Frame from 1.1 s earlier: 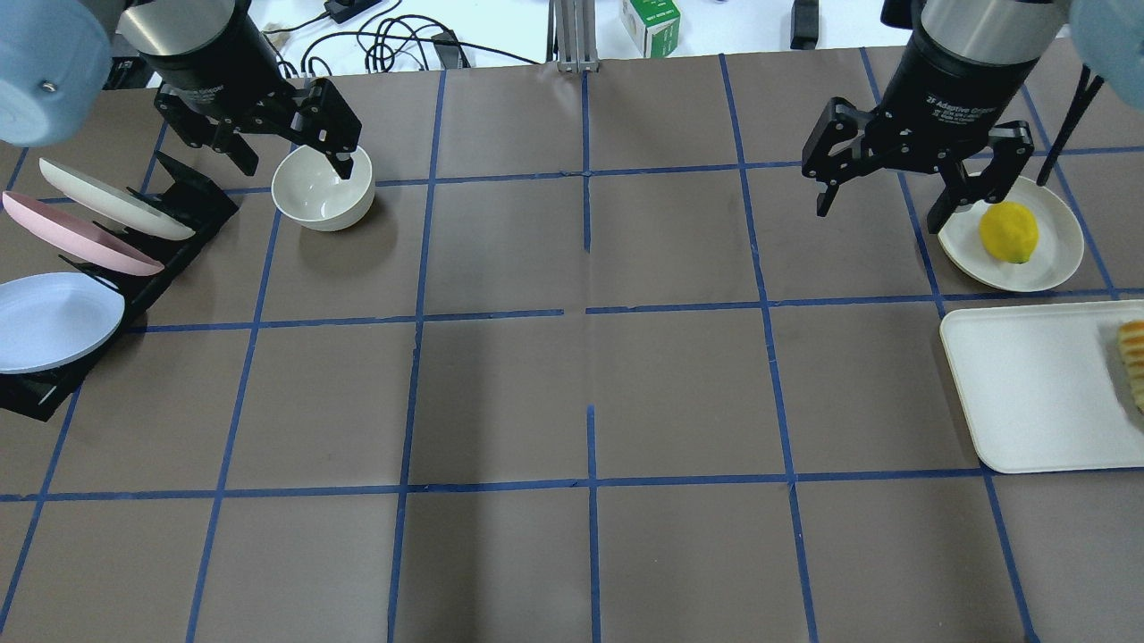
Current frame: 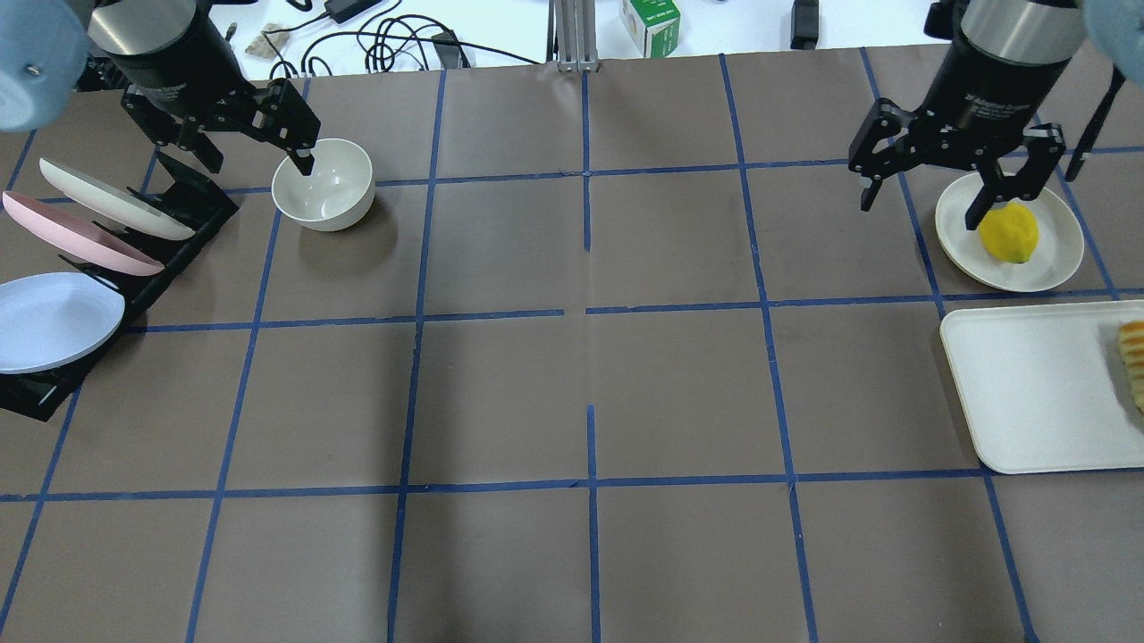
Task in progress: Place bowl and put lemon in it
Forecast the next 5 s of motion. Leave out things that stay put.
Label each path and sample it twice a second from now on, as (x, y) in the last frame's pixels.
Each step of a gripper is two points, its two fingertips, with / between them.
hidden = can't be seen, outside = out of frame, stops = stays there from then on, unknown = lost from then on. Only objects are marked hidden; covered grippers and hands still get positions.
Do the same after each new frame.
white bowl: (324, 184) (324, 184) (324, 184) (326, 183) (335, 180) (344, 177) (393, 184) (549, 218) (587, 265) (588, 281) (586, 282)
yellow lemon: (1008, 232) (1008, 232) (1008, 232) (1008, 228) (1009, 215) (1009, 201) (993, 189) (930, 183) (832, 190) (748, 202) (657, 226)
robot's left gripper: (225, 167)/(308, 168) (229, 163)/(292, 163) (253, 177)/(307, 178) (276, 196)/(309, 197) (288, 196)/(299, 196) (288, 192)/(288, 192) (349, 183)/(349, 183) (505, 231)/(505, 231) (539, 283)/(539, 283) (520, 275)/(539, 272) (386, 196)/(459, 190)
robot's right gripper: (867, 207)/(962, 224) (983, 191)/(1068, 196) (1016, 216)/(1085, 206) (992, 239)/(1054, 230) (979, 248)/(1024, 243) (991, 228)/(1033, 225) (954, 200)/(1002, 199) (891, 195)/(941, 194) (797, 203)/(846, 200) (718, 210)/(765, 209) (629, 231)/(674, 233)

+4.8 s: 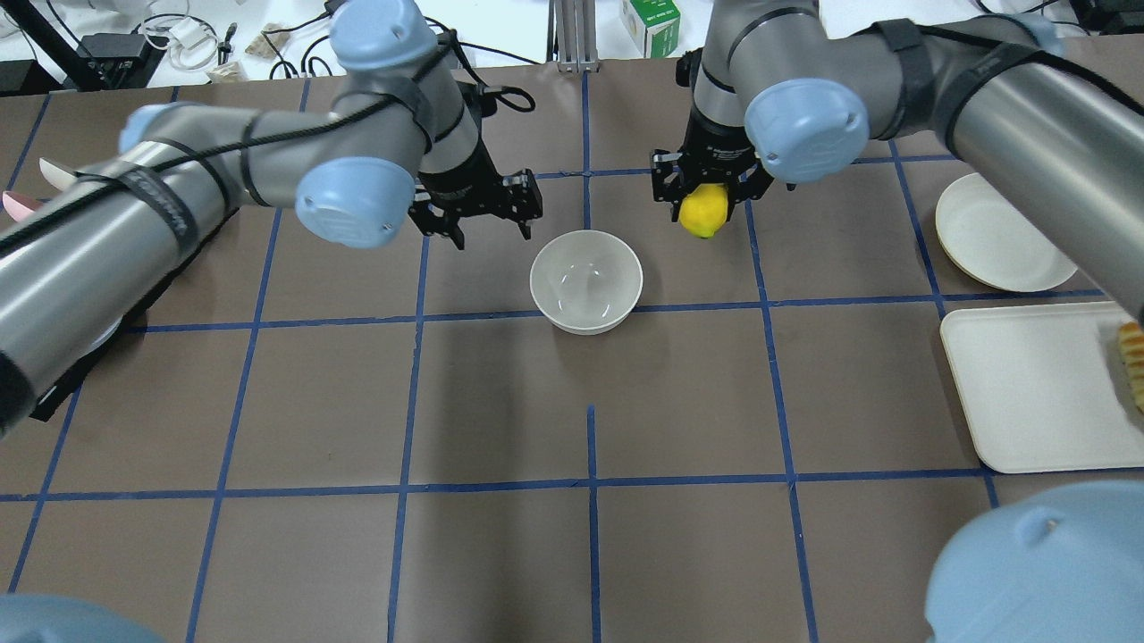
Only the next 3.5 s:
yellow lemon: (704, 209) (611, 246) (576, 281) (581, 300) stops
robot's left gripper: (464, 240)/(517, 232) (295, 179)/(376, 179) (256, 199)/(342, 203) (268, 194)/(352, 195) (265, 193)/(350, 194) (261, 191)/(347, 192) (243, 193)/(331, 195) (243, 194)/(331, 197)
robot's right gripper: (674, 219)/(720, 219) (583, 255)/(627, 258) (555, 288)/(597, 290) (564, 314)/(605, 316) (558, 292)/(620, 296) (605, 247)/(674, 255) (713, 202)/(792, 219) (782, 197)/(875, 209)

